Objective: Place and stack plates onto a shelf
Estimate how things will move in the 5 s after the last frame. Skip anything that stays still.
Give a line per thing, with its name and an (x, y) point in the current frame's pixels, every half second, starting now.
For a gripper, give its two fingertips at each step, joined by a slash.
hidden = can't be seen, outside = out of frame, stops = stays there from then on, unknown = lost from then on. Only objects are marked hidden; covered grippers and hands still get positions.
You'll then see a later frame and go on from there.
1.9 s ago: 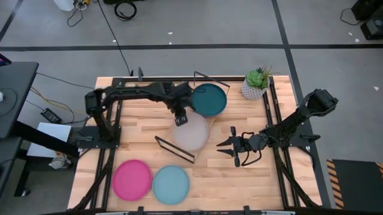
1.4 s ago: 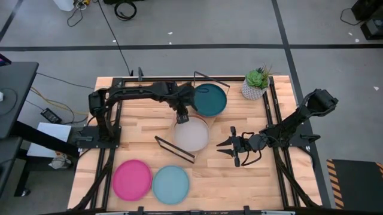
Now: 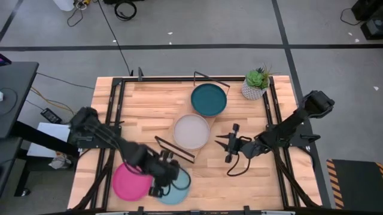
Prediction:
light blue plate: (171, 185) (171, 185) (171, 185) (169, 184) (181, 174) (199, 144) (196, 130) (193, 131) stops
robot's left gripper: (172, 175)/(171, 182) (163, 198)/(162, 205) (163, 201)/(161, 207) (160, 200)/(160, 201) (175, 199)/(175, 199) (199, 166)/(199, 166) (194, 147)/(194, 147) (190, 143)/(190, 148) (189, 172)/(187, 179) (159, 188)/(161, 195) (148, 183)/(151, 188)
robot's right gripper: (214, 141)/(215, 137) (218, 135)/(219, 131) (216, 139)/(218, 136) (216, 140)/(217, 137) (216, 141)/(217, 137) (218, 151)/(219, 147) (224, 160)/(225, 156) (226, 160)/(226, 156) (226, 160)/(226, 156) (223, 157)/(223, 153) (220, 153)/(221, 148)

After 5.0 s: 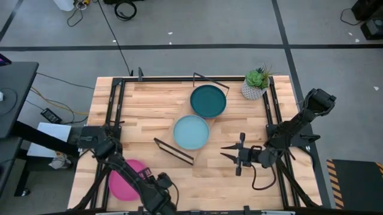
pink plate: (129, 180) (129, 180) (128, 179) (144, 179) (192, 161) (197, 98) (205, 101) (208, 100) stops
robot's left gripper: (149, 183)/(152, 188) (145, 184)/(148, 188) (144, 182)/(147, 186) (150, 195)/(150, 195) (185, 184)/(185, 185) (198, 119)/(198, 120) (197, 116)/(197, 116) (197, 109)/(195, 115) (187, 114)/(187, 117) (172, 116)/(172, 118) (163, 117)/(163, 119)
robot's right gripper: (220, 153)/(221, 149) (218, 154)/(219, 150) (218, 154)/(219, 150) (218, 154)/(219, 150) (219, 154)/(219, 150) (223, 159)/(223, 155) (226, 162)/(226, 158) (226, 161)/(227, 157) (228, 162)/(228, 158) (227, 166)/(227, 161) (230, 147)/(229, 143)

